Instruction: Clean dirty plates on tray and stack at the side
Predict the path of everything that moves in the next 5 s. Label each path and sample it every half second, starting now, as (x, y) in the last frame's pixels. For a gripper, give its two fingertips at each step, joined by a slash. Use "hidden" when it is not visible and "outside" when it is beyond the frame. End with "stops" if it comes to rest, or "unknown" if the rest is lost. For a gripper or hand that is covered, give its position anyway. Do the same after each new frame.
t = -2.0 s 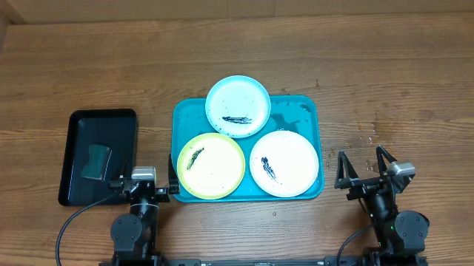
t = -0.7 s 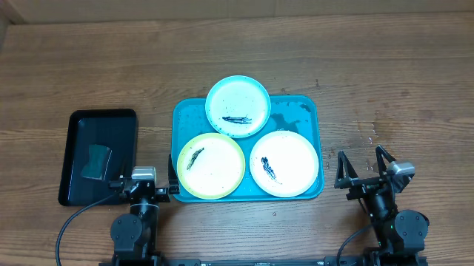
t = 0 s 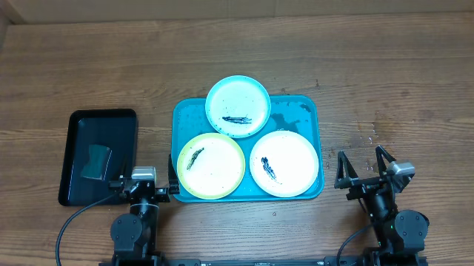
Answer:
robot's left gripper: (128, 157)/(169, 156) (128, 156)/(168, 155) (156, 144)/(196, 162) (169, 150)/(209, 182) (146, 97)/(189, 113) (101, 91)/(145, 86) (77, 135)/(117, 123) (65, 142)/(100, 123) (77, 150)/(104, 142) (93, 164)/(119, 162) (103, 163)/(103, 163)

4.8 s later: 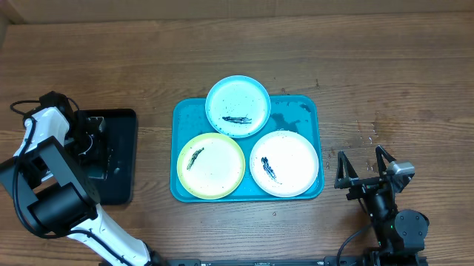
dark green sponge: (96, 163) (96, 140) (104, 135) (114, 142) (117, 146) (115, 146) (115, 146) (111, 144) stops
robot's left gripper: (97, 163)/(108, 162) (107, 149)/(107, 148) (100, 111)/(100, 111) (100, 150)/(127, 135) (106, 159)/(133, 141) (123, 149)/(124, 148) (102, 159)/(131, 143) (111, 144)/(113, 143) (96, 145)/(125, 130) (107, 136)/(112, 133) (102, 154)/(128, 140)

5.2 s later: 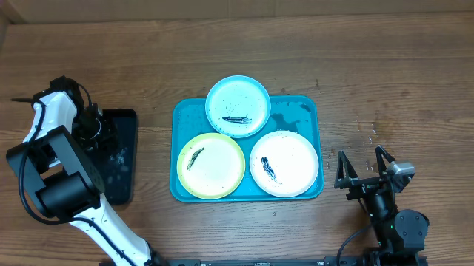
dark green sponge: (110, 145) (111, 145) (105, 139) (89, 126) (97, 138) (95, 140) (97, 132) (100, 124) (86, 122) (87, 126) (100, 143)
robot's left gripper: (113, 148)/(116, 146) (97, 148)/(126, 132) (112, 140)/(112, 140) (93, 119)/(94, 119) (108, 139)/(108, 139) (82, 121)/(83, 121) (118, 133)/(118, 133) (103, 118)/(103, 118) (90, 118)/(90, 117) (90, 131)/(89, 130) (95, 130)/(95, 130)

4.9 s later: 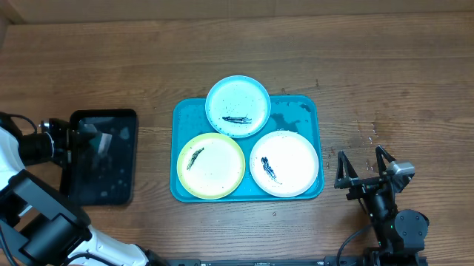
dark green sponge: (98, 140) (110, 152) (90, 148) (81, 120) (164, 142) (228, 164) (221, 174) stops
robot's left gripper: (99, 135)/(99, 135) (109, 146)/(109, 146) (89, 142)/(89, 142) (80, 112)/(80, 112) (171, 106)/(171, 106) (232, 159)/(232, 159) (214, 170)/(232, 168) (189, 150)/(226, 141) (149, 128)/(185, 109) stops
robot's right gripper: (340, 152)/(376, 147) (340, 152)/(376, 147) (340, 152)/(376, 147) (340, 152)/(376, 147) (340, 152)/(376, 147) (340, 152)/(376, 147) (340, 152)/(376, 147) (340, 152)/(376, 147) (335, 171)/(353, 146) (358, 145)/(395, 137) (330, 118)/(344, 117)

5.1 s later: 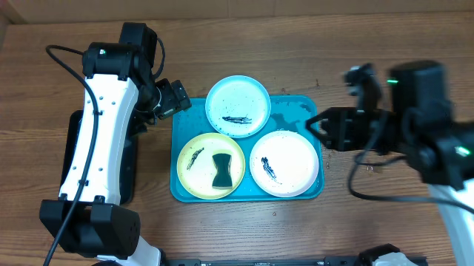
robot's left gripper: (148, 129)/(184, 110) (149, 129)/(185, 110) (149, 129)/(185, 110) (149, 129)/(185, 110) (149, 129)/(185, 110) (149, 130)/(185, 111) (150, 131)/(188, 115) (177, 149)/(213, 140) (191, 171)/(215, 163) (201, 172)/(223, 166) (206, 170)/(224, 166)
robot's right gripper: (311, 126)/(324, 125) (248, 137)/(268, 135) (239, 147)/(253, 144) (236, 153)/(248, 150) (236, 157)/(248, 154) (236, 161)/(246, 159) (237, 165)/(242, 165) stops

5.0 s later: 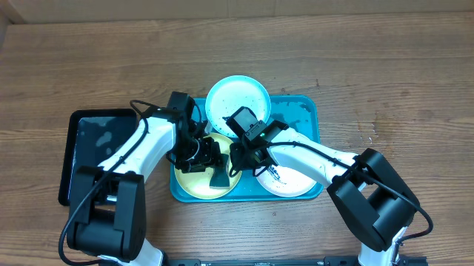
dark green sponge: (220, 171) (220, 171) (218, 173) (213, 173) (194, 165) (185, 159) (183, 157) (182, 156) (182, 157) (191, 167) (183, 171)
robot's left gripper: (206, 170)/(224, 166) (211, 169)/(227, 165) (211, 174)/(226, 170) (215, 171)/(215, 171) (182, 156)/(182, 156) (174, 138)/(174, 138) (210, 141)/(210, 141) (197, 147)/(197, 147) (169, 147)/(169, 147) (199, 151)/(199, 151) (177, 167)/(177, 167)

